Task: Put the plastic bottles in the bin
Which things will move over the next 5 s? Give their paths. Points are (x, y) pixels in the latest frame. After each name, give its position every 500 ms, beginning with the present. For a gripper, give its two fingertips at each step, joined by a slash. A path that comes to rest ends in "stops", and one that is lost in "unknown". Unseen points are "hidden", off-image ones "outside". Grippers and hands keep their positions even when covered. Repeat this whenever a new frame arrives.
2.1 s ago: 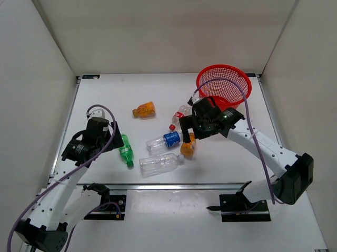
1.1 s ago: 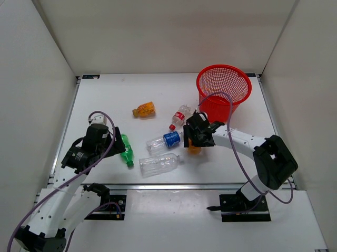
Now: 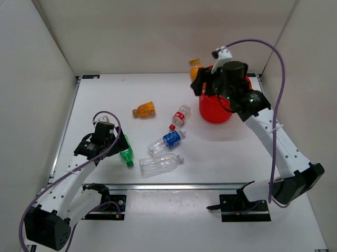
orange juice bottle: (198, 75) (228, 85) (217, 105) (217, 102) (219, 100) stops
green bottle: (126, 150) (126, 150) (125, 150) (131, 130) (200, 65) (221, 89) (213, 96) stops
red-label bottle: (180, 117) (180, 117) (180, 117) (180, 117) (180, 117) (180, 117) (180, 117) (179, 117) (179, 116) (176, 107) (186, 85)
robot's left gripper: (110, 152)/(127, 145) (115, 150)/(130, 143) (117, 152)/(131, 145) (125, 132)/(136, 127) (196, 54)/(208, 52) (220, 75)/(237, 76) (162, 104)/(179, 104) (104, 137)/(120, 130) (110, 142)/(126, 136) (109, 135)/(126, 130) (121, 103)/(136, 101)
robot's right gripper: (193, 85)/(207, 83) (220, 87)/(235, 89) (224, 83)/(245, 85) (249, 117)/(270, 126) (252, 127)/(272, 138) (244, 128)/(264, 137) (204, 139)/(224, 134) (177, 127)/(196, 128) (170, 111)/(187, 114) (178, 110)/(185, 111) (165, 75)/(175, 74)

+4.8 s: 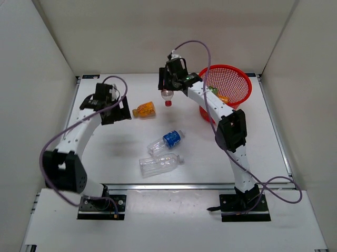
red-label bottle: (167, 91) (212, 76) (223, 98) (222, 102) (221, 103) (221, 103) (221, 103) hidden hidden hidden hidden
orange juice bottle: (144, 110) (144, 110) (144, 110) (142, 111) (145, 110) (190, 90) (221, 95) (219, 100) (217, 102) stops
blue-label bottle: (166, 142) (166, 142) (166, 142) (166, 142) (166, 142) (166, 142) (166, 142) (166, 142) (166, 142) (164, 138) (163, 118)
robot's left gripper: (114, 122)/(130, 118) (129, 96)/(143, 98) (137, 98)/(148, 103) (141, 106)/(151, 113) (143, 108)/(152, 112) (190, 49)/(203, 53) (218, 66)/(233, 72) (159, 92)/(176, 93) (111, 145)/(129, 141) (110, 151)/(128, 150) (114, 151)/(132, 150)
robot's right gripper: (161, 87)/(172, 87) (202, 67)/(214, 66) (217, 75)/(235, 76) (223, 75)/(242, 77) (245, 96)/(266, 103) (252, 122)/(272, 132) (237, 126)/(258, 131) (192, 139)/(211, 135) (171, 139)/(188, 144) (161, 131)/(176, 139) (159, 114)/(168, 117)

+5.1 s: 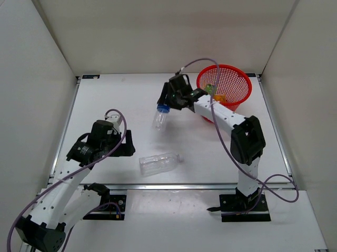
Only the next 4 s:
blue-label bottle: (163, 111) (220, 80) (231, 83) (226, 89) stops
large clear bottle: (161, 164) (161, 164) (161, 164) (161, 164) (168, 145) (193, 88) (219, 72) (219, 87) (214, 88)
robot's left gripper: (118, 149)/(135, 150) (140, 148)/(155, 153) (153, 151)/(165, 160) (156, 160)/(166, 170) (162, 159)/(169, 165) (188, 80)/(199, 83) (214, 72)/(229, 70) (194, 75)/(212, 76) (109, 141)/(126, 134)
robot's right gripper: (160, 102)/(170, 105) (232, 47)/(245, 51) (229, 75)/(246, 74) (232, 70)/(254, 72) (253, 95)/(274, 104) (249, 134)/(266, 147) (245, 136)/(263, 149) (247, 133)/(265, 144) (247, 134)/(266, 145)

